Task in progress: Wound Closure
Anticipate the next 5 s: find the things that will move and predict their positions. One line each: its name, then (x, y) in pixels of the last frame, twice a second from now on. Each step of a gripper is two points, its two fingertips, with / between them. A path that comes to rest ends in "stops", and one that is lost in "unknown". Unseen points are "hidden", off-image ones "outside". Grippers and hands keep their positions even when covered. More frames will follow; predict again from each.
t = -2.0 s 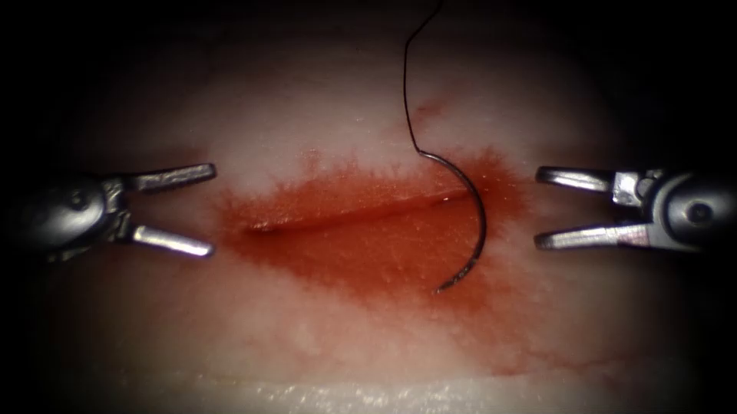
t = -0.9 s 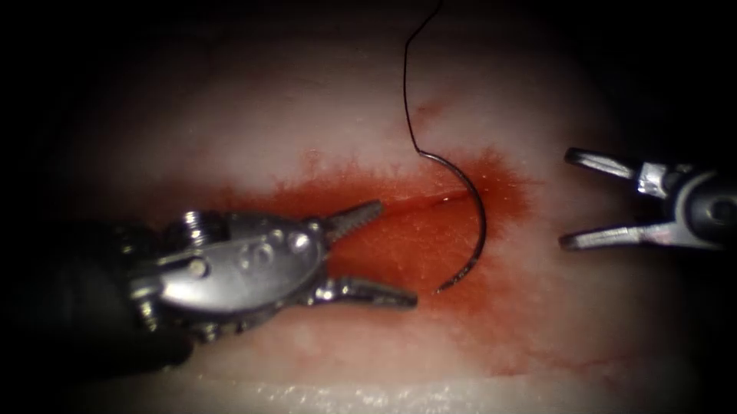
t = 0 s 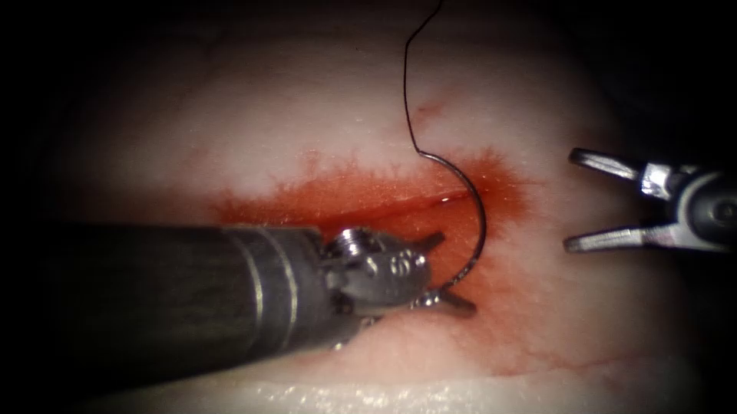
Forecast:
curved suture needle: (466, 216) (486, 211) (456, 197) (424, 176) (414, 175) (406, 175) (412, 181) (418, 186) (427, 172) (423, 162) (405, 166)
left gripper: (442, 237)/(474, 310) (457, 276)/(462, 289) (423, 261)/(427, 277) (379, 243)/(384, 262) (368, 241)/(374, 260) (356, 233)/(367, 265) (338, 202)/(371, 294) (320, 172)/(375, 323) (343, 144)/(397, 274) (376, 158)/(404, 243) (411, 179)/(416, 227)
right gripper: (570, 155)/(564, 245) (568, 155)/(561, 245) (550, 153)/(538, 237) (508, 155)/(486, 206) (477, 134)/(432, 181) (449, 116)/(389, 160) (434, 117)/(391, 147) (420, 117)/(392, 135) (410, 87)/(391, 106) (399, 63)/(384, 86) (371, 62)/(359, 89)

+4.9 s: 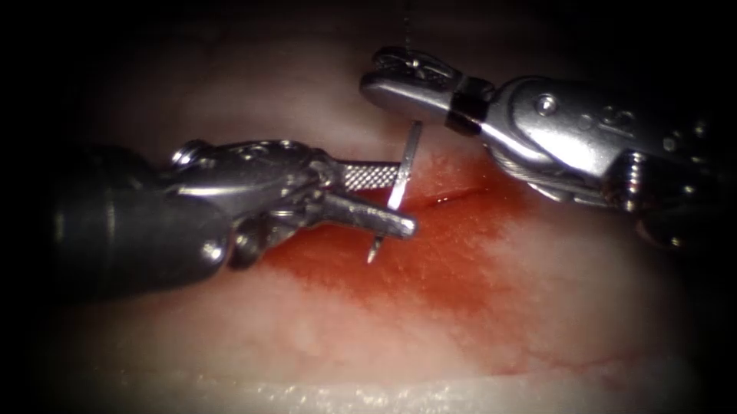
curved suture needle: (405, 162) (403, 182) (386, 181) (382, 181) (378, 181) (373, 180) (364, 170) (354, 160) (302, 146) (276, 138) (268, 141)
left gripper: (409, 173)/(415, 229) (421, 205)/(421, 219) (404, 191)/(405, 205) (402, 186)/(403, 201) (400, 181)/(400, 197) (383, 177)/(386, 203) (309, 178)/(327, 248) (234, 179)/(267, 294) (253, 244)/(259, 263) (324, 251)/(327, 263) (317, 279)/(318, 292)
right gripper: (374, 59)/(362, 85) (360, 77)/(350, 107) (362, 78)/(349, 138) (364, 72)/(347, 131) (366, 65)/(346, 124) (364, 62)/(342, 118) (347, 72)/(333, 116) (329, 82)/(323, 115) (269, 90)/(268, 116) (243, 89)/(242, 114) (235, 97)/(235, 120)

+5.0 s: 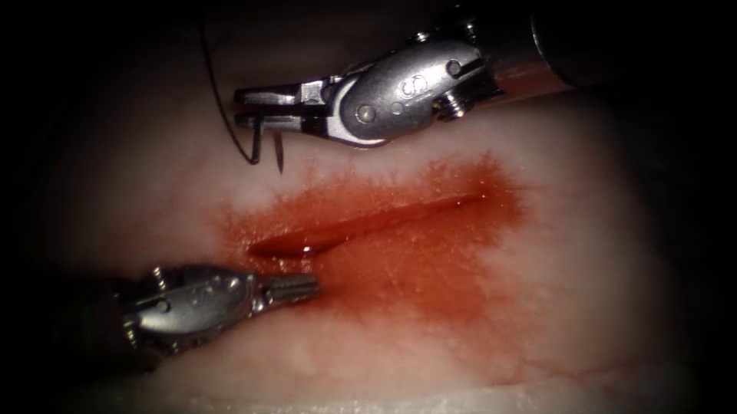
curved suture needle: (268, 141) (264, 163) (260, 184) (267, 184) (273, 184) (280, 184) (279, 178) (261, 192) (253, 200) (258, 201) (262, 202)
left gripper: (317, 279)/(318, 292) (314, 281)/(316, 293) (312, 282)/(313, 294) (311, 284)/(312, 296) (309, 286)/(311, 297) (307, 287)/(310, 299) (306, 290)/(309, 300) (299, 293)/(302, 305) (297, 296)/(298, 307) (294, 296)/(295, 307) (291, 296)/(292, 307)
right gripper: (235, 97)/(235, 120) (231, 122)/(231, 144) (227, 147)/(228, 169) (237, 144)/(236, 165) (248, 141)/(245, 161) (258, 138)/(253, 158) (256, 116)/(249, 132) (236, 146)/(228, 160) (229, 167)/(222, 179) (228, 150)/(221, 177) (226, 132)/(219, 176)

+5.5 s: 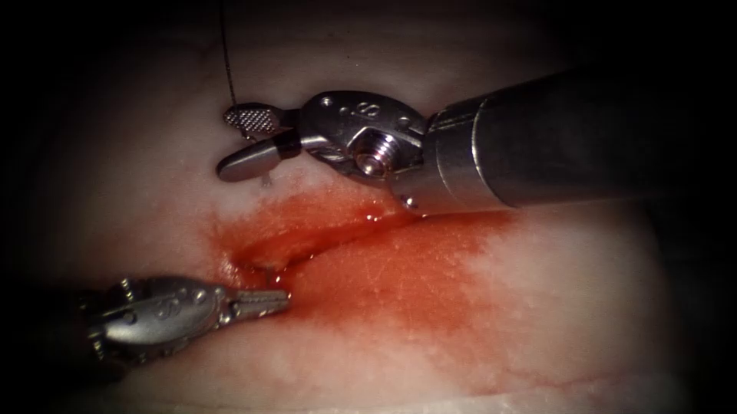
curved suture needle: (266, 204) (262, 219) (257, 235) (265, 229) (276, 221) (278, 215) (267, 236) (252, 264) (239, 210) (234, 89) (271, 121)
left gripper: (288, 296)/(289, 307) (280, 297)/(281, 309) (272, 299)/(273, 311) (244, 295)/(249, 315) (266, 262)/(278, 314) (297, 252)/(306, 295) (288, 258)/(291, 290) (269, 267)/(267, 290) (248, 216)/(245, 240) (238, 105)/(240, 133) (287, 152)/(292, 181)
right gripper: (225, 115)/(218, 174) (213, 135)/(207, 190) (202, 154)/(196, 206) (260, 132)/(263, 182) (314, 120)/(320, 171) (324, 128)/(328, 180) (330, 141)/(332, 190) (338, 156)/(337, 201) (344, 173)/(340, 208) (347, 182)/(343, 207) (357, 167)/(351, 198)

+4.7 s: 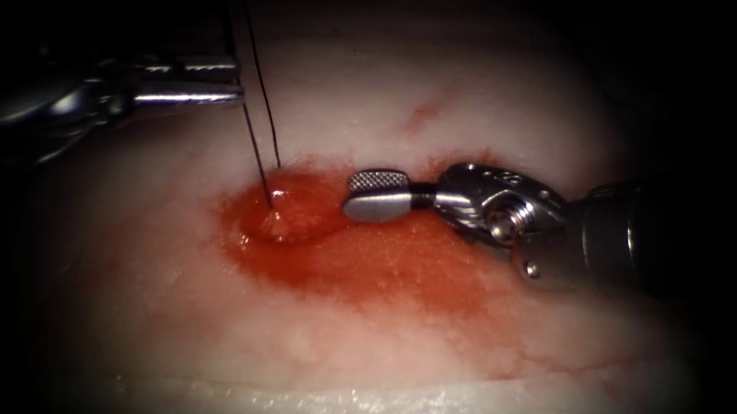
curved suture needle: (233, 55) (297, 164) (316, 207) (313, 207) (320, 208) (329, 207) (334, 203) (339, 199) (341, 213) (333, 208) (313, 199)
left gripper: (237, 68)/(242, 94) (320, 208)/(326, 238) (339, 264)/(343, 289) (339, 263)/(342, 288) (317, 223)/(337, 314) (300, 208)/(323, 317) (296, 226)/(308, 290) (291, 245)/(292, 264) (281, 232)/(281, 242) (275, 236)/(275, 244) (273, 242)/(269, 254)
right gripper: (348, 182)/(344, 207) (363, 158)/(355, 192) (326, 162)/(316, 190) (294, 178)/(285, 197) (295, 181)/(288, 193) (302, 167)/(297, 180) (304, 151)/(299, 167) (306, 134)/(302, 153) (304, 146)/(302, 167) (295, 140)/(293, 162) (277, 131)/(275, 154)

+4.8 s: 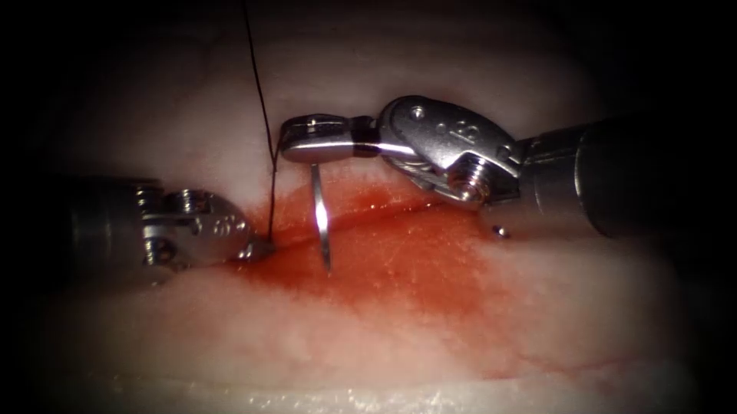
curved suture needle: (320, 197) (303, 203) (286, 210) (273, 216) (277, 218) (282, 221) (282, 217) (283, 215) (283, 212) (281, 206) (281, 205)
left gripper: (274, 244)/(272, 252) (270, 241)/(265, 257) (267, 237)/(259, 262) (263, 238)/(254, 270) (257, 255)/(260, 294) (252, 271)/(265, 317) (269, 302)/(280, 345) (287, 322)/(297, 364) (297, 324)/(308, 363) (298, 319)/(307, 357) (299, 316)/(307, 352)
right gripper: (283, 125)/(281, 148) (268, 139)/(267, 161) (253, 152)/(252, 175) (242, 162)/(242, 185) (251, 163)/(249, 185) (259, 163)/(257, 185) (255, 150)/(252, 171) (252, 143)/(249, 164) (250, 139)/(247, 160) (248, 133)/(245, 152) (248, 130)/(245, 149)

